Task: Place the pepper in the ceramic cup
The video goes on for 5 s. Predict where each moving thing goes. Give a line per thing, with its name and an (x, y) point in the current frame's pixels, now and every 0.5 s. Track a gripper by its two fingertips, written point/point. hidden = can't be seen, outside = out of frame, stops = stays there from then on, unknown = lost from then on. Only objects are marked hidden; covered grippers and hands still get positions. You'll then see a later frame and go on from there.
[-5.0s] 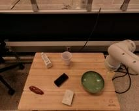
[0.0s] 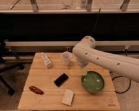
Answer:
robot's right gripper: (84, 75)/(76, 61) (81, 75)/(73, 61) (79, 75)/(70, 62) (77, 75)/(68, 62) (73, 76)/(64, 64) (71, 77)/(61, 65) (68, 78)/(58, 66) (66, 78)/(55, 67) (63, 79)/(52, 69) (60, 80)/(48, 70) (57, 82)/(45, 72)

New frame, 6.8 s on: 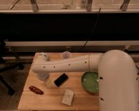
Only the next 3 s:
robot's right gripper: (49, 88)/(37, 78) (49, 88)/(37, 79) (45, 92)/(35, 82) (43, 95)/(34, 84) (41, 99)/(32, 87) (40, 99)/(32, 88) (37, 96)/(34, 92)

